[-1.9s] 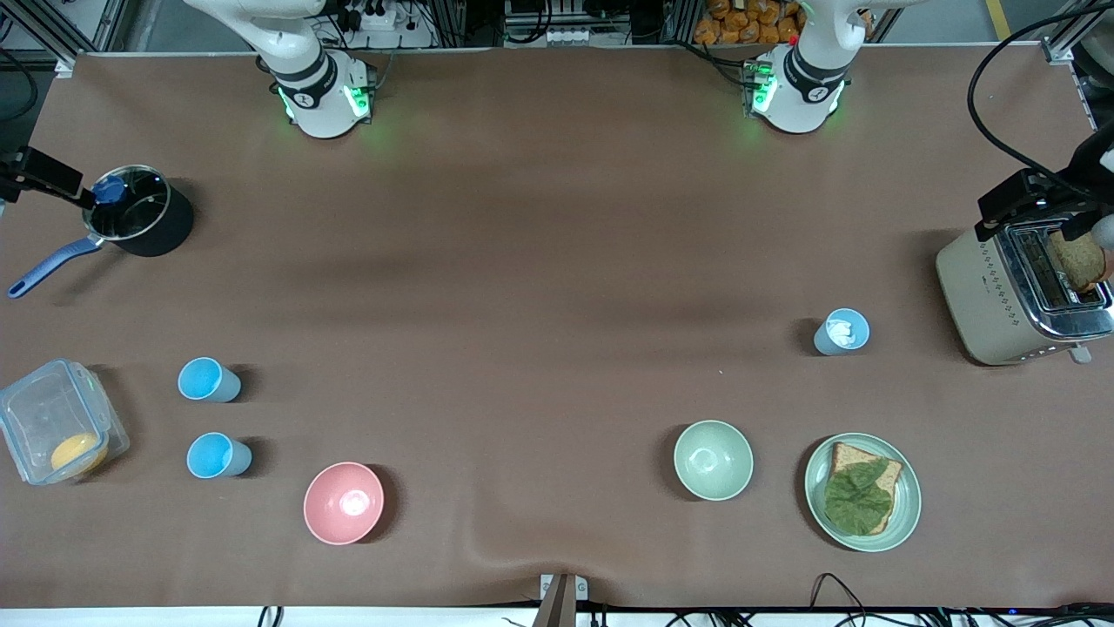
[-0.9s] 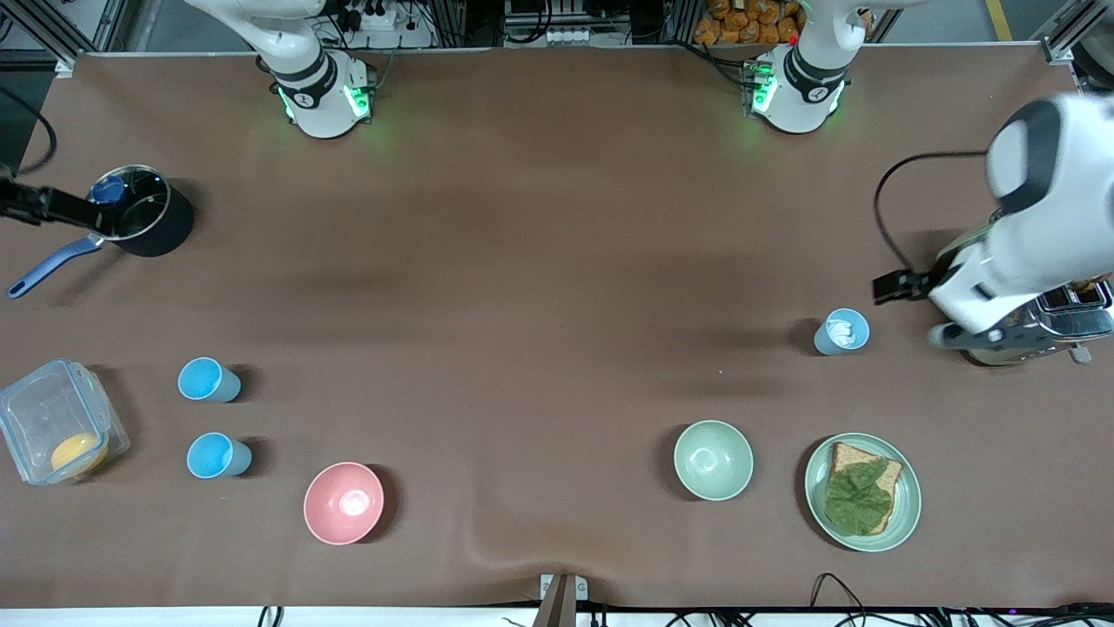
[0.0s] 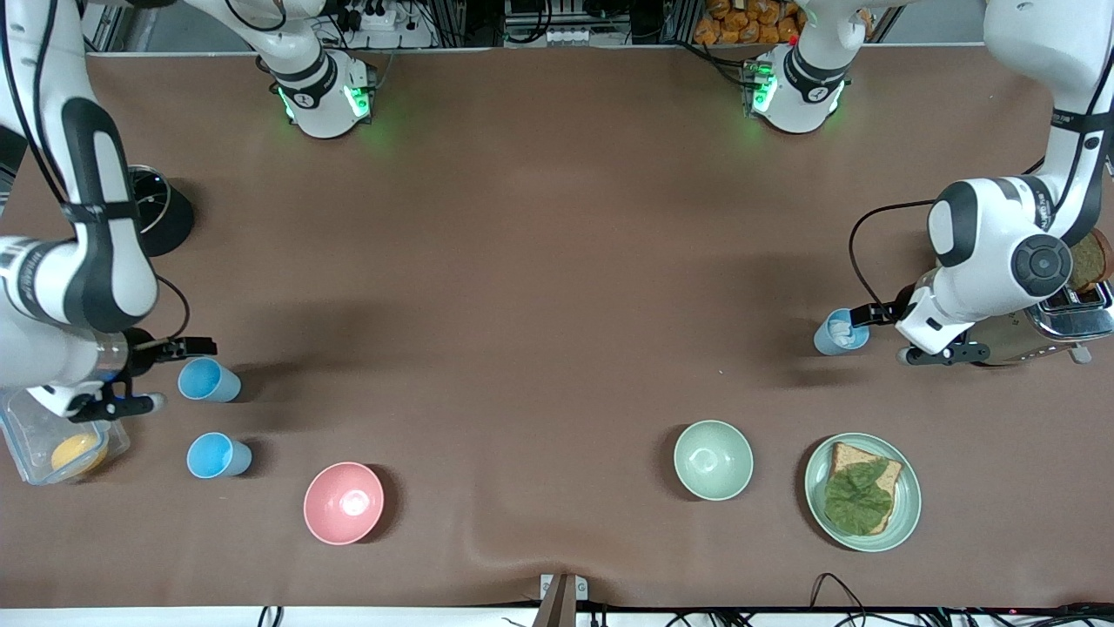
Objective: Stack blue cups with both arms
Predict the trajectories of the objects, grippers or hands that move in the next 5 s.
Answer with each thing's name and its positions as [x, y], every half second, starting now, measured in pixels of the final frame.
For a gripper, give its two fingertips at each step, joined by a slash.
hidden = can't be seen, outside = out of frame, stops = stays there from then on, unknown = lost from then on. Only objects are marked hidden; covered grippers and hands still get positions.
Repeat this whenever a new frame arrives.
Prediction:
pale blue cup with white inside: [842, 333] [840, 333] [803, 335] [767, 337] [679, 324] [633, 312] [623, 306] [623, 305] [614, 306] stops
blue cup: [209, 380] [209, 380] [209, 380] [209, 380] [209, 380] [209, 380] [219, 382] [242, 379] [218, 378] [205, 375] [277, 362]
robot's left gripper: [858, 324]/[904, 320] [856, 323]/[880, 321] [862, 329]/[863, 329] [810, 338]/[811, 338] [693, 316]/[694, 315] [651, 305]/[652, 305] [640, 297]/[641, 297] [641, 298]/[642, 298] [642, 298]/[643, 297] [618, 302]/[623, 301] [605, 312]/[646, 300]
robot's right gripper: [162, 356]/[211, 349] [156, 389]/[207, 378] [157, 394]/[205, 382] [194, 381]/[239, 376] [191, 380]/[233, 376] [211, 379]/[225, 377] [228, 376]/[229, 376] [247, 372]/[248, 372] [270, 360]/[271, 360] [198, 373]/[200, 373] [211, 375]/[212, 375]

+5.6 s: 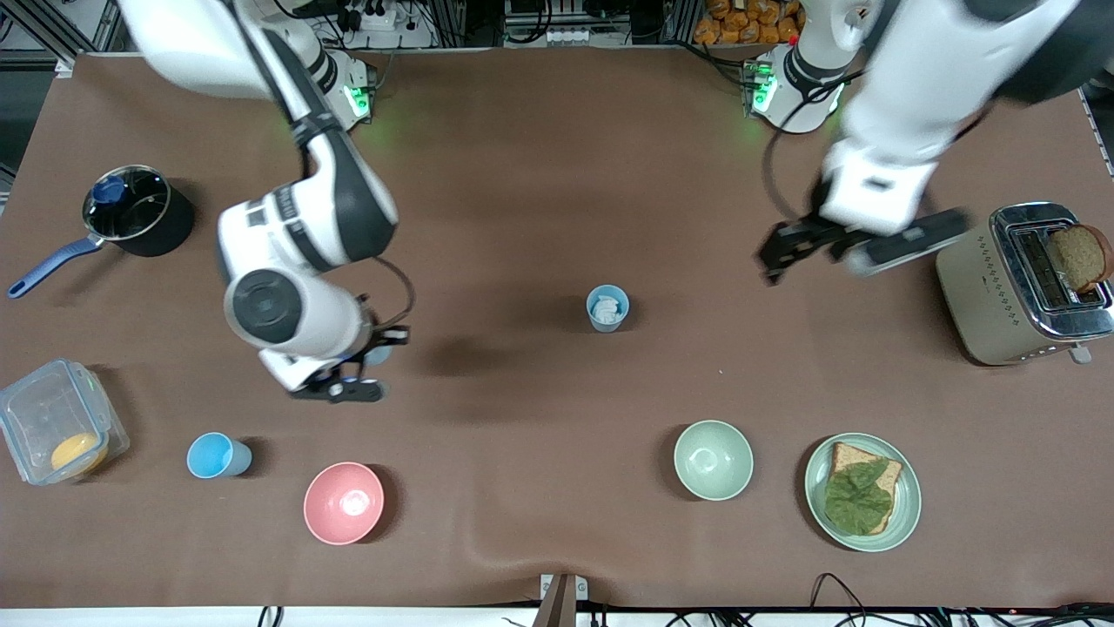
blue cup: [366, 347] [504, 308] [562, 291] [580, 303] [591, 300] [601, 298] stops
robot's left gripper: [774, 280]/[832, 258] [973, 238]/[1041, 213] [1042, 236]/outside [1057, 217]/outside [1032, 223]/[1112, 208] [1014, 223]/[1091, 210] [1009, 218]/[1085, 205] [995, 218]/[1072, 207] [989, 218]/[1066, 207] stops
robot's right gripper: [381, 338]/[382, 338] [537, 289]/[538, 289] [578, 283]/[579, 283] [598, 290]/[599, 290] [610, 286]/[612, 286] [617, 285]/[618, 284] [601, 284]/[632, 278] [500, 315]/[556, 311] [309, 342]/[364, 323] [154, 330]/[211, 314] [98, 269]/[162, 262]

